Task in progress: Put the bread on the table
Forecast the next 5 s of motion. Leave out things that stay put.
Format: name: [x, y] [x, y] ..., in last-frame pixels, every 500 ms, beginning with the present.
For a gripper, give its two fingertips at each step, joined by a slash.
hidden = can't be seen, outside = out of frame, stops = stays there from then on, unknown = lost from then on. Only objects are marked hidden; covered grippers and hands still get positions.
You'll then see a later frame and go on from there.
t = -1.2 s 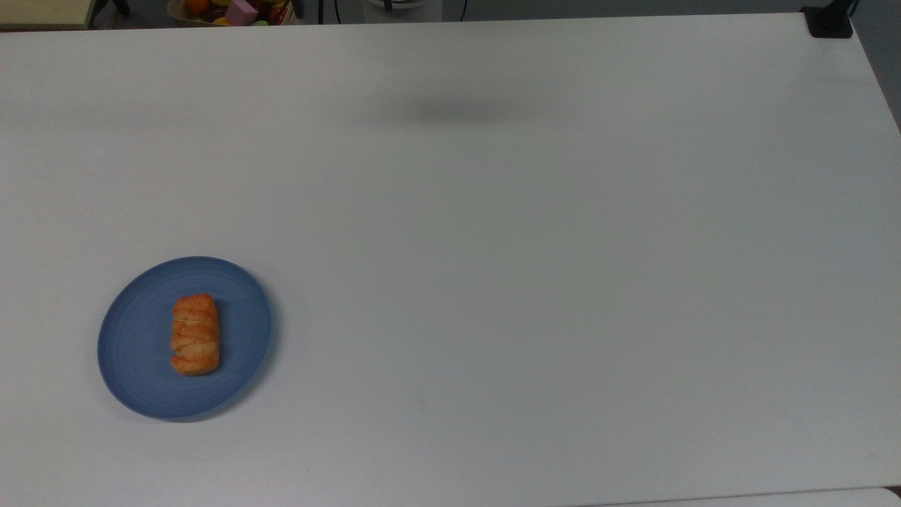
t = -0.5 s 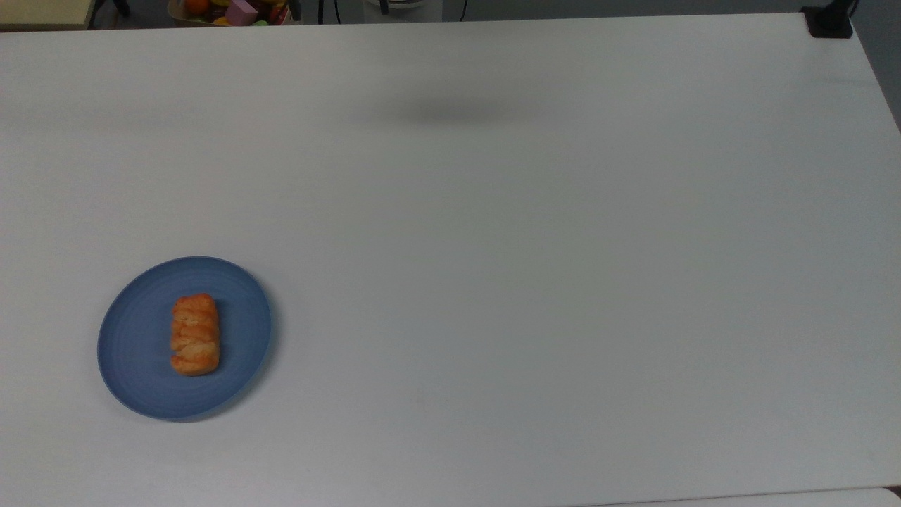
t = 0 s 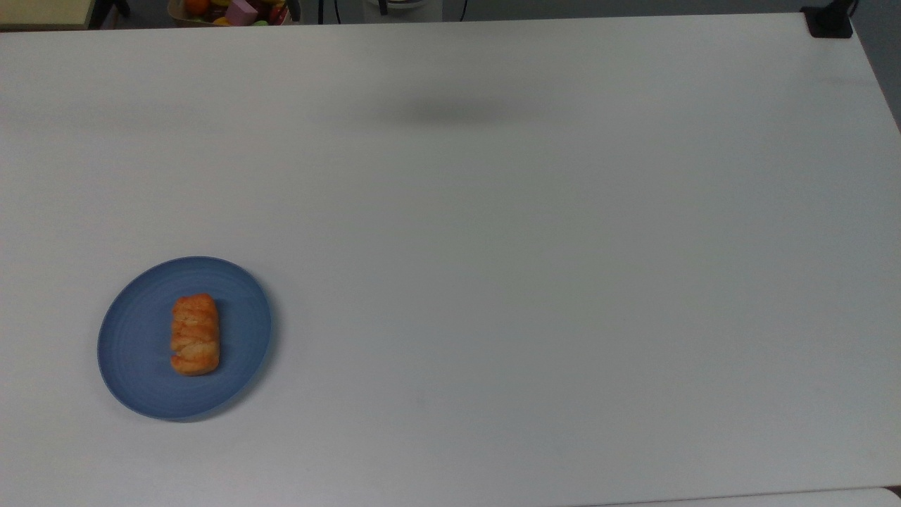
golden bread pastry: [196, 334] [196, 334] [196, 334] [196, 334] [196, 334] [196, 334] [196, 334] [198, 334] [188, 319] [185, 294] [362, 232]
gripper: [302, 17]/[381, 13] [297, 43]/[375, 38] [252, 90]/[330, 90] [173, 159]/[251, 164] [135, 223]/[212, 229] [137, 291]/[210, 298] [152, 322]/[222, 326] [161, 335]/[226, 339] [189, 343]/[214, 344] [164, 300]/[195, 301] [341, 246]/[373, 246]

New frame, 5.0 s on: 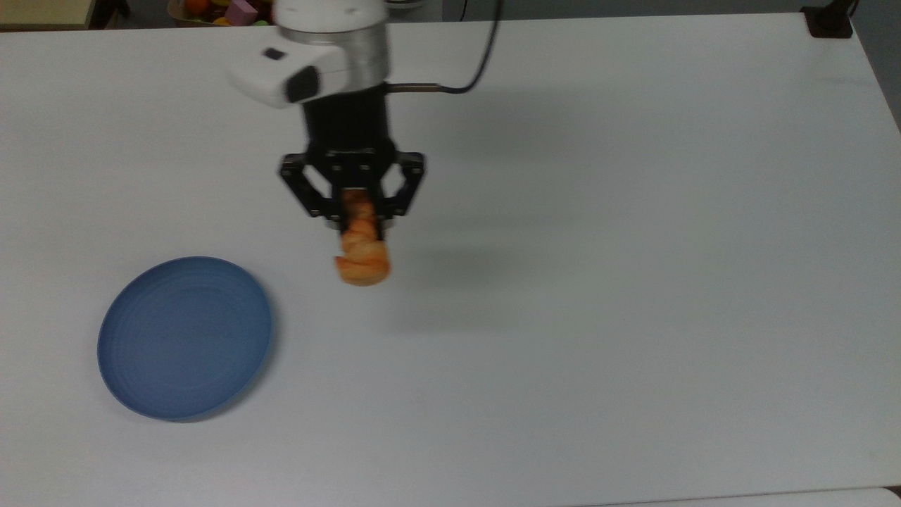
golden bread pastry: [362, 232] [517, 232] [609, 245] [654, 264] [664, 281] [667, 290] stops
gripper: [341, 246]/[372, 246] [505, 242]/[535, 242] [599, 256]/[625, 255] [639, 274]/[664, 272] [652, 293]/[677, 291] [641, 294]/[691, 290] [637, 288]/[702, 284] [552, 217]/[627, 230] [461, 81]/[536, 102] outside/[449, 16] [356, 0]/[435, 0]

